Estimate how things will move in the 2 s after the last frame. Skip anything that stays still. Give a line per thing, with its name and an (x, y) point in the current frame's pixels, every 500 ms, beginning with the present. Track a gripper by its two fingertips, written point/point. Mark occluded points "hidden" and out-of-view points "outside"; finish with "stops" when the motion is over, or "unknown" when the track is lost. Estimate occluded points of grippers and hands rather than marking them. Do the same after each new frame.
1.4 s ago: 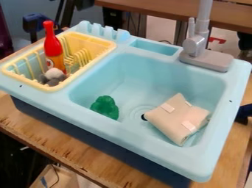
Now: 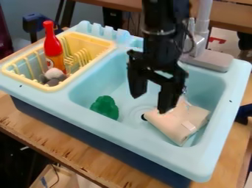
folded beige cloth: (178, 119) (178, 119) (181, 123) (165, 113) (150, 103)
black robot gripper: (138, 95)/(164, 111) (145, 107)/(171, 122) (154, 119)/(178, 136) (133, 103)/(156, 121) (112, 88)/(134, 106)

